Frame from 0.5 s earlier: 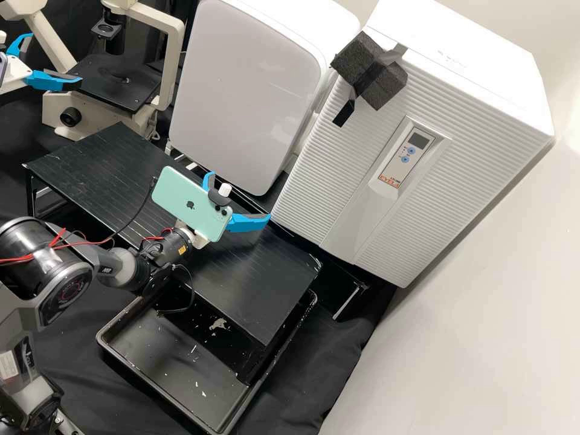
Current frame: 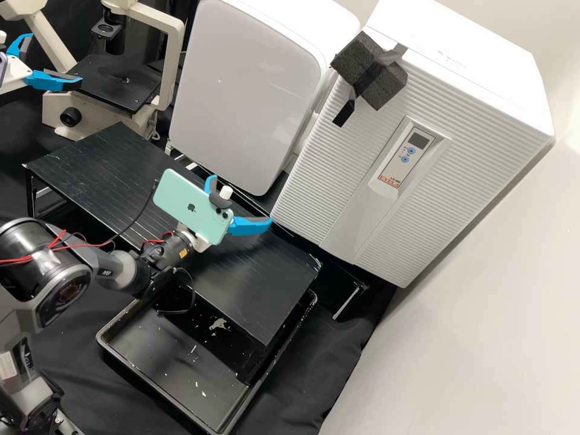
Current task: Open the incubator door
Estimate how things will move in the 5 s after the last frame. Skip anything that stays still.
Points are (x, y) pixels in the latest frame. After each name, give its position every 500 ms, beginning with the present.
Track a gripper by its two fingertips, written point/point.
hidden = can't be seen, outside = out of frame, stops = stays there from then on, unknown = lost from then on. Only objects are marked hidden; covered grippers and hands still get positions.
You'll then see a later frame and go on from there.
right gripper: (217, 176)/(272, 219) (245, 157)/(300, 208) (273, 138)/(327, 196) (302, 120)/(355, 185) (311, 128)/(360, 190) (310, 130)/(359, 188) (311, 130)/(351, 192) (314, 125)/(348, 185) (314, 124)/(347, 182) (314, 123)/(346, 179) (314, 123)/(345, 168)

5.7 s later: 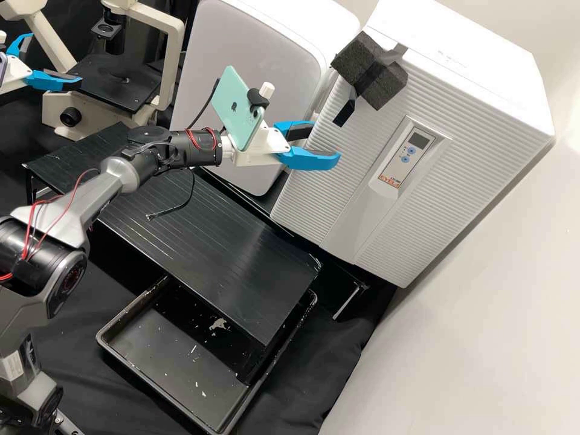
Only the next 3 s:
white ribbed incubator door: (398, 166) (398, 166) (398, 166) (398, 173) (399, 180) (407, 196) (428, 228)
right gripper: (314, 123)/(340, 154) (314, 124)/(338, 150) (314, 124)/(335, 147) (313, 141)/(331, 164) (312, 158)/(327, 181) (318, 174)/(328, 201) (332, 189)/(338, 224)

